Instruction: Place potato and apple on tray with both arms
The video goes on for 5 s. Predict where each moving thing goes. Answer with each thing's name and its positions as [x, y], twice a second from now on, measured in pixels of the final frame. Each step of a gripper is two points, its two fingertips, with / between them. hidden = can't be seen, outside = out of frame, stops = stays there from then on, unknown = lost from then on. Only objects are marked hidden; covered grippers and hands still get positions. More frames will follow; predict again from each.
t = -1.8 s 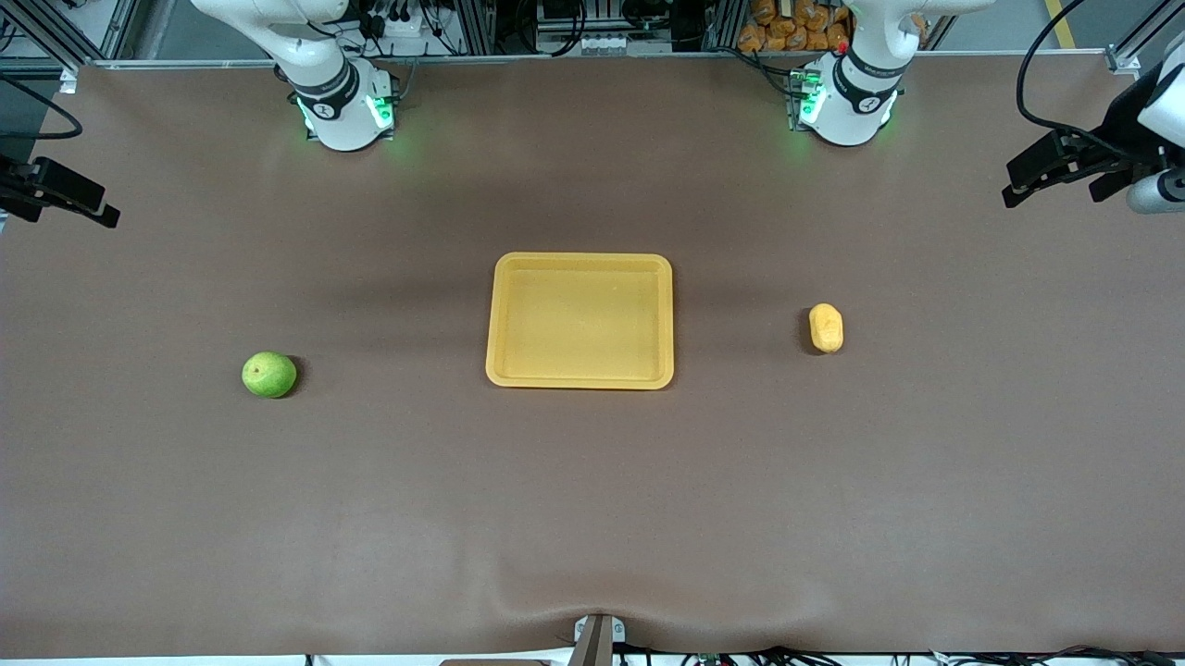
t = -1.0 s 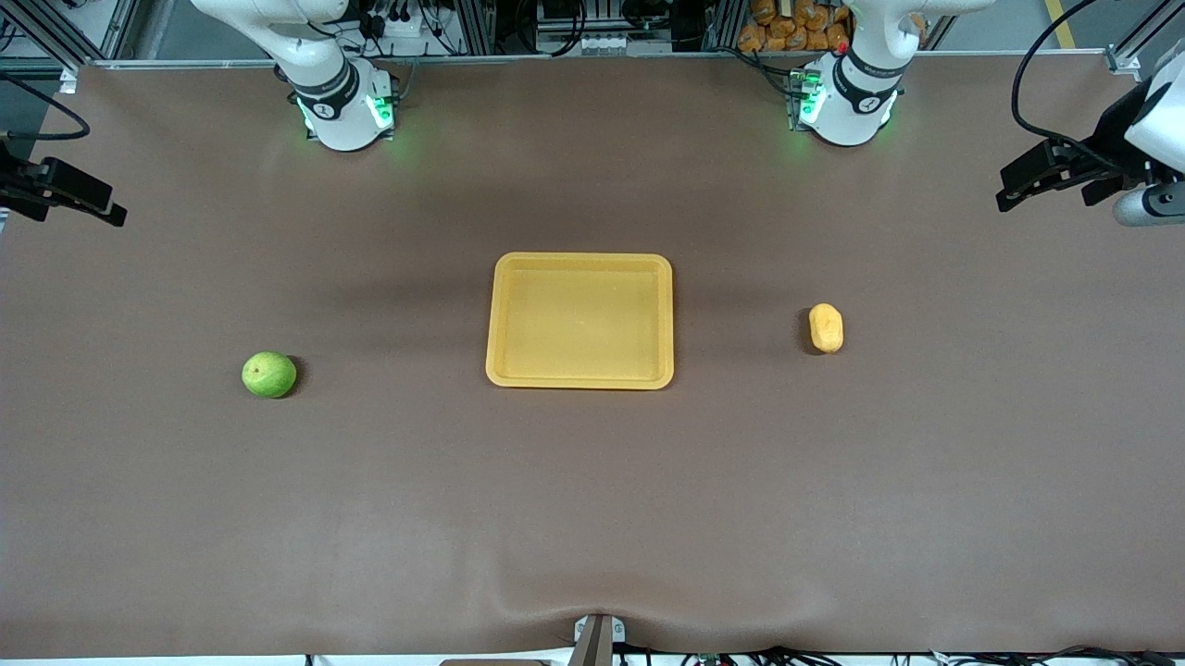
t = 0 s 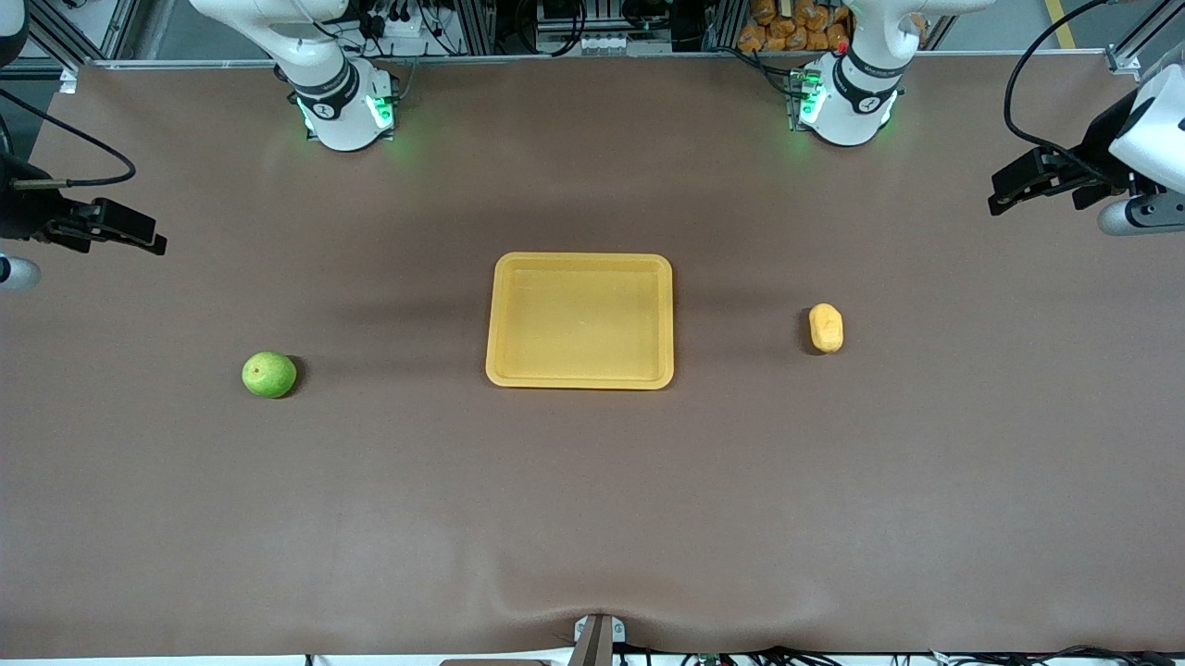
robot's left gripper: [1000, 214]/[1080, 207] [999, 219]/[1080, 211] [972, 262]/[1047, 256] [916, 316]/[980, 311] [863, 335]/[919, 328] [839, 355]/[891, 349] [826, 347]/[874, 342] [817, 345]/[863, 340] [813, 342]/[856, 337] [817, 341]/[843, 338] [816, 339]/[843, 337]
robot's right gripper: [93, 246]/[163, 247] [96, 250]/[165, 251] [88, 249]/[157, 251] [98, 260]/[166, 262] [94, 263]/[162, 265] [148, 321]/[209, 323] [192, 340]/[251, 341] [225, 373]/[279, 374] [227, 386]/[279, 387] [230, 370]/[278, 370] [235, 374]/[282, 374]

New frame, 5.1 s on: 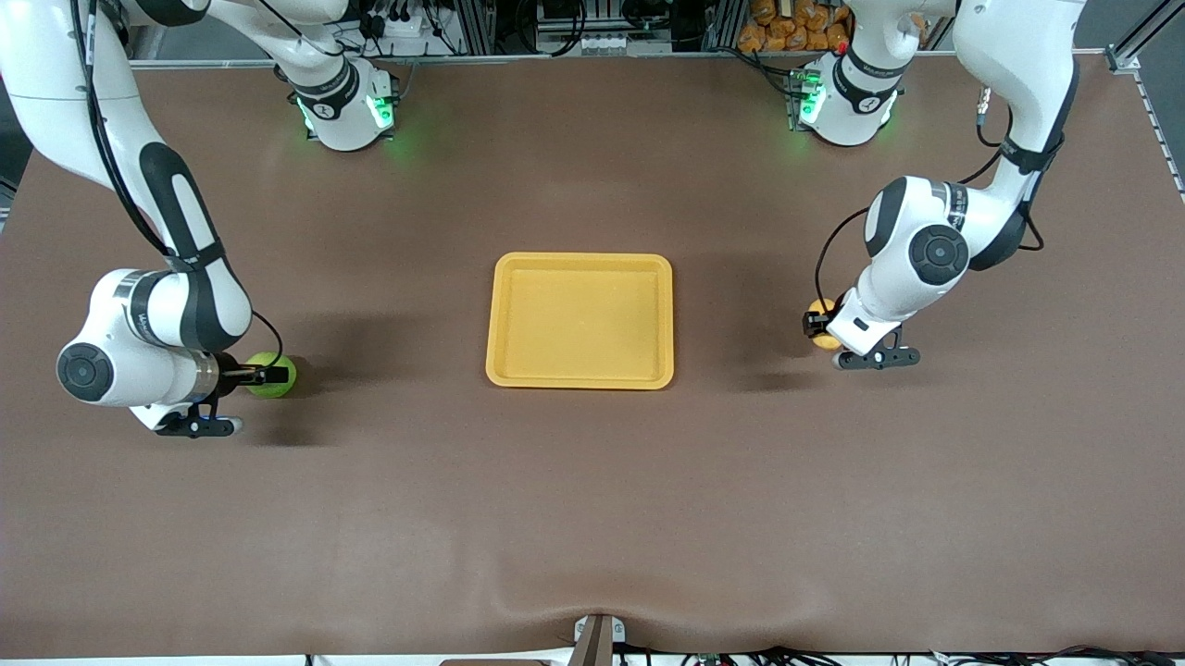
green apple: [270, 376] [268, 377] [265, 377] [315, 359] [370, 339] [420, 323] [477, 309] [522, 302] [531, 306] stops
yellow potato: [824, 324] [793, 327] [720, 327] hidden hidden hidden hidden hidden [646, 333] stops
robot's left gripper: [817, 337]/[844, 335] [788, 342]/[817, 339] [711, 341]/[740, 337] [651, 335]/[679, 331] [642, 342]/[670, 339] [638, 347]/[666, 344] [640, 346]/[667, 344] [631, 347]/[678, 342] [648, 350]/[699, 344] [739, 337]/[802, 330] [869, 307]/[943, 292]
robot's right gripper: [236, 375]/[283, 375] [243, 381]/[281, 382] [231, 388]/[273, 387] [282, 367]/[323, 361] [345, 344]/[384, 336] [400, 328]/[441, 320] [453, 315]/[494, 310] [509, 300]/[548, 301] [511, 308]/[549, 310] [509, 309]/[547, 313] [496, 308]/[542, 314]

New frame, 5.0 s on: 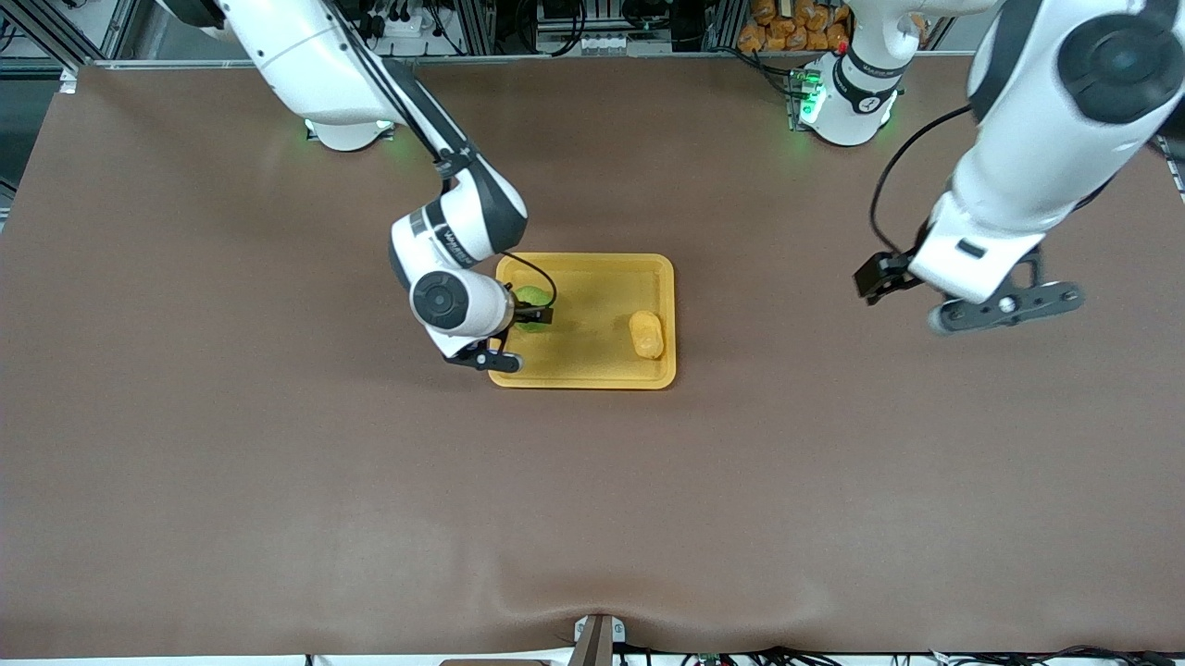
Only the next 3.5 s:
robot's left gripper: [878, 303]/[952, 288] [946, 276]/[1021, 259] [998, 259]/[1081, 252] [1005, 216]/[1087, 211] [1009, 194]/[1093, 189] stops
robot's right gripper: [492, 307]/[539, 313] [382, 315]/[433, 326] [239, 316]/[292, 323] [71, 271]/[140, 272] [64, 229]/[134, 229] [64, 222]/[135, 224] stops

